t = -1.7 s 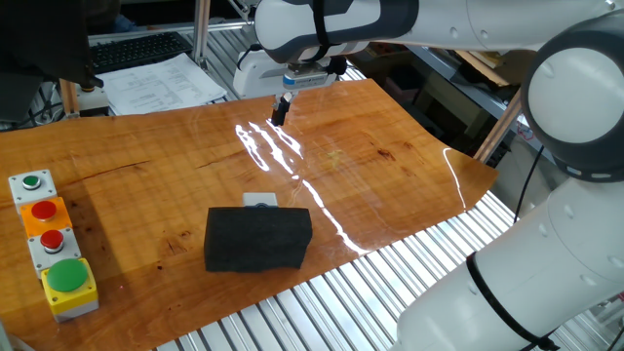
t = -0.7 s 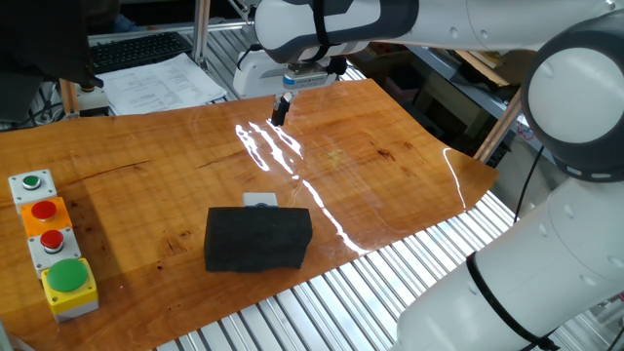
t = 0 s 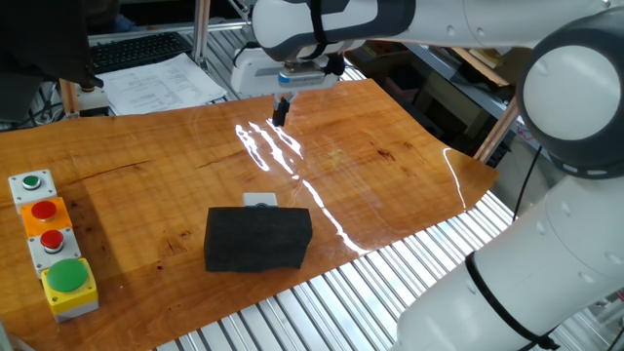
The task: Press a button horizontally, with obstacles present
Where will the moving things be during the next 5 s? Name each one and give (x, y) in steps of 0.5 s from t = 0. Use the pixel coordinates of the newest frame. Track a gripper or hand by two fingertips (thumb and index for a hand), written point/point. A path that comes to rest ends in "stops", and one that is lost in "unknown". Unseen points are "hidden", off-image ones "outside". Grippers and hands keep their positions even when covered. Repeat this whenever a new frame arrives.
gripper: (278, 125)/(278, 125) (278, 126)/(278, 126) (277, 130)/(277, 130) (274, 138)/(274, 138) (272, 138)/(272, 138) (273, 139)/(273, 139) (271, 138)/(271, 138) (261, 142)/(261, 142) (251, 153)/(251, 153) (245, 167)/(245, 167) (247, 179)/(247, 179)

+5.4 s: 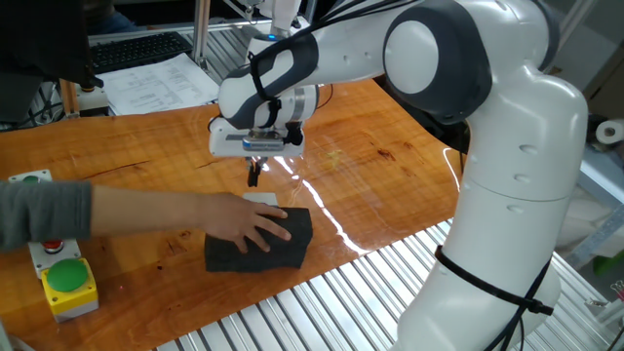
gripper: (252, 187)/(252, 187) (254, 188)/(254, 188) (254, 191)/(254, 191) (255, 193)/(255, 193) stops

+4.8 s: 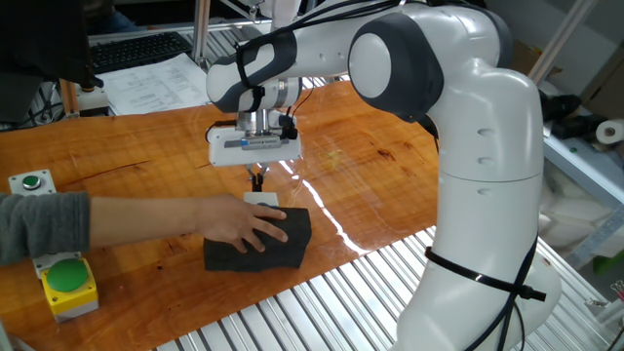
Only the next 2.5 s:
human hand on the right: (244, 207)/(287, 215) (243, 205)/(286, 213) (243, 204)/(286, 212) (243, 203)/(285, 211) (242, 203)/(284, 211) (243, 196)/(274, 204)
human hand on the left: outside outside outside outside (101, 23)/(112, 17) (136, 37)/(146, 31)
gripper: (258, 200)/(258, 200) (256, 190)/(256, 190) (253, 181)/(253, 181) (256, 167)/(256, 167) (258, 156)/(258, 156) (257, 141)/(257, 141)

